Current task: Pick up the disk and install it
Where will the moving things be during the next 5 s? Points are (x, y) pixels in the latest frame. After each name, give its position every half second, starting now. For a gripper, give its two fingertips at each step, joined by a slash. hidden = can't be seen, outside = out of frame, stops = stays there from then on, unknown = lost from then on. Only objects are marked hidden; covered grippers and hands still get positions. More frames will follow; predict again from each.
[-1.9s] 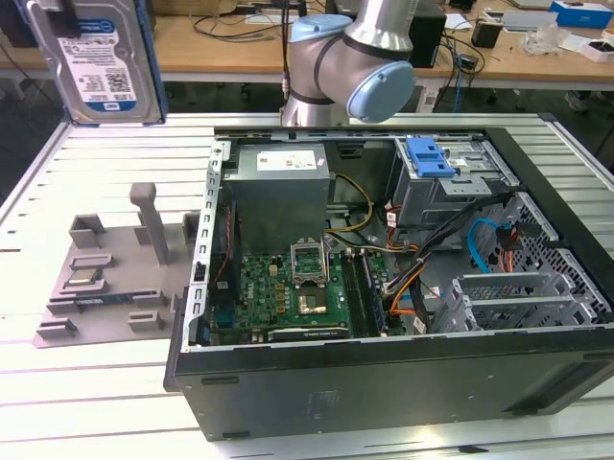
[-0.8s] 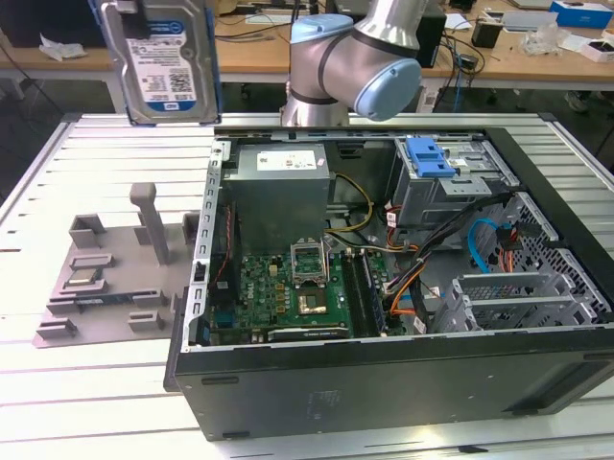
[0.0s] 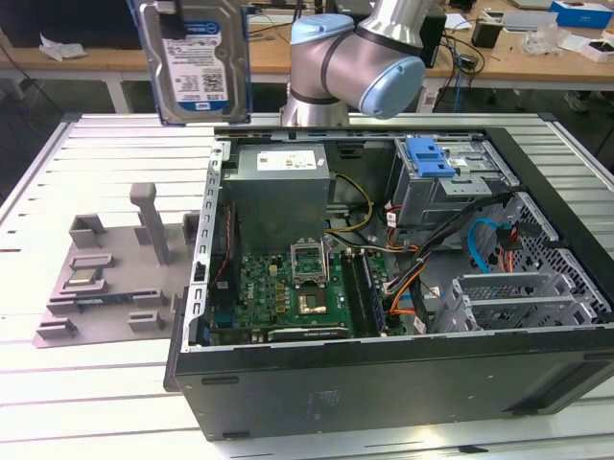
hard disk in blue caddy: (195, 52) (223, 52) (252, 53) (287, 54) (310, 56) (325, 58) (341, 59) (357, 61) (361, 68) (365, 75) (368, 82)
gripper: (189, 28)/(187, 38) (216, 29)/(215, 39) (242, 30)/(242, 40) (279, 31)/(281, 41) (306, 32)/(309, 42) (333, 33)/(337, 43) (341, 35)/(346, 45) (344, 40)/(349, 51) (347, 47)/(353, 58) (351, 55)/(357, 67) (354, 61)/(360, 74)

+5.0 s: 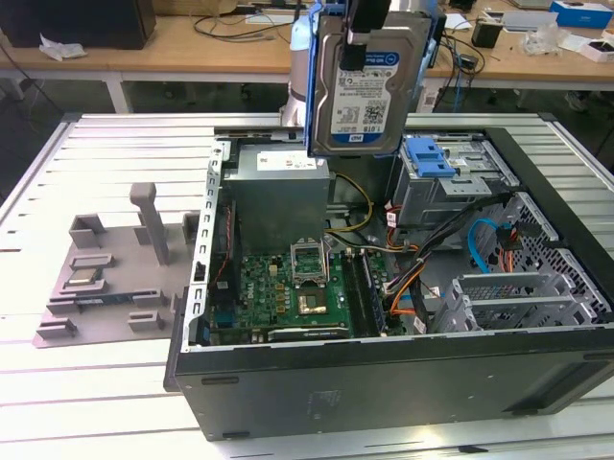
hard disk in blue caddy: (368, 82) (373, 91) (379, 102) (384, 114) (389, 126) (394, 138) (400, 152) (406, 166) (415, 180) (430, 190) (453, 195)
gripper: (354, 61)/(360, 74) (357, 68)/(363, 81) (362, 78)/(369, 93) (368, 92)/(375, 108) (372, 102)/(380, 120) (379, 117)/(387, 136) (383, 128)/(393, 149) (389, 141)/(399, 164) (395, 155)/(406, 179) (412, 167)/(424, 192) (443, 171)/(457, 197)

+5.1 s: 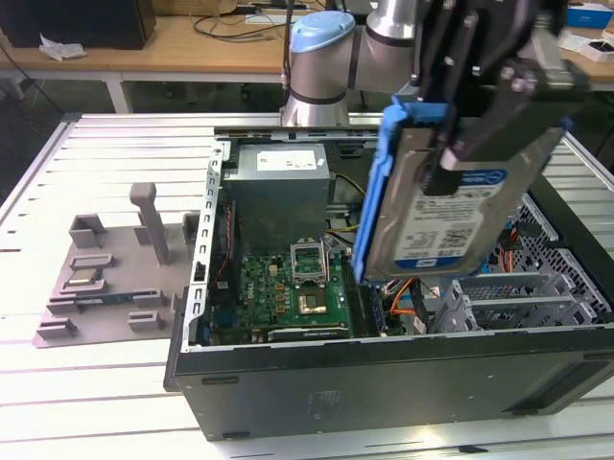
hard disk in blue caddy: (458, 195) (493, 199) (523, 201) (545, 203) (562, 204) (579, 204) (592, 205) (593, 205) (593, 206) (591, 208) (583, 214)
gripper: (449, 172)/(464, 198) (484, 175)/(502, 201) (511, 177)/(529, 203) (520, 180)/(538, 206) (544, 182)/(563, 207) (564, 182)/(583, 206) (575, 182)/(595, 206) (575, 182)/(595, 206) (575, 182)/(595, 206) (573, 185)/(593, 209) (567, 191)/(586, 215)

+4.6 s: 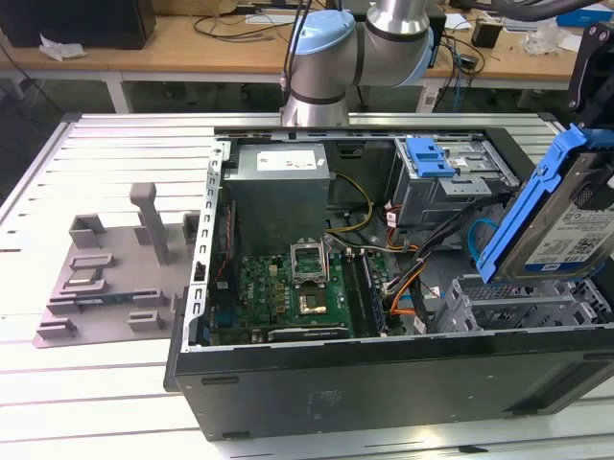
hard disk in blue caddy: (591, 208) (581, 215) (572, 222) (563, 230) (556, 237) (549, 246) (542, 254) (538, 260) (533, 266) (532, 268) (508, 298)
gripper: (572, 186)/(592, 211) (565, 192)/(584, 216) (554, 199)/(571, 223) (549, 205)/(565, 229) (545, 210)/(561, 234) (538, 220)/(553, 243) (528, 233)/(542, 256) (522, 241)/(536, 264) (519, 245)/(532, 268) stops

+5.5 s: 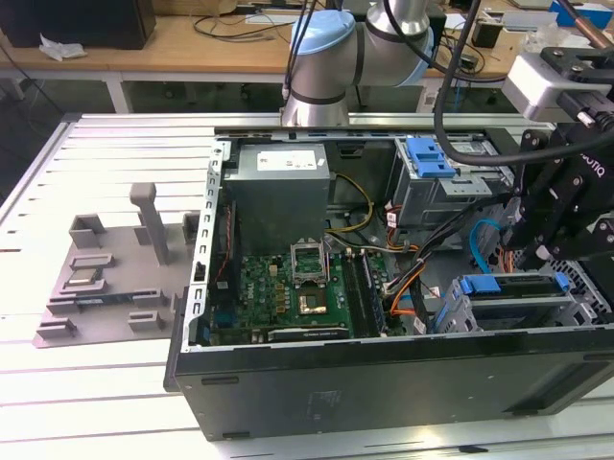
gripper: (519, 245)/(533, 270) (525, 257)/(525, 258) (525, 257)/(525, 258) (536, 254)/(537, 254) (541, 238)/(541, 238) (541, 223)/(541, 223) (538, 218)/(538, 219) (537, 217)/(539, 220) (534, 212)/(542, 225) (529, 214)/(541, 231) (526, 218)/(538, 235)

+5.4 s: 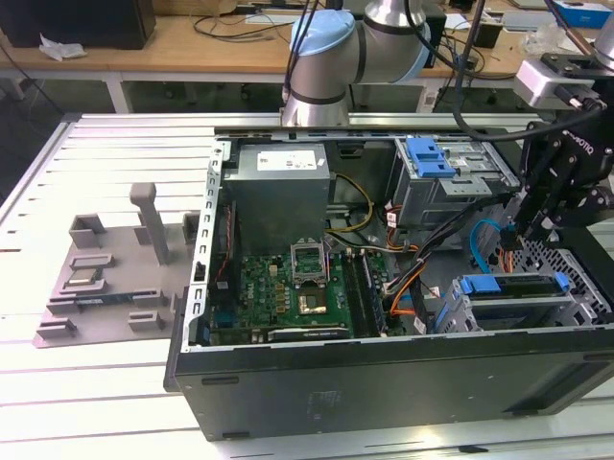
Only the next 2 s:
gripper: (525, 222)/(536, 239) (525, 222)/(536, 238) (529, 228)/(532, 233) (529, 229)/(532, 234) (536, 244)/(539, 249)

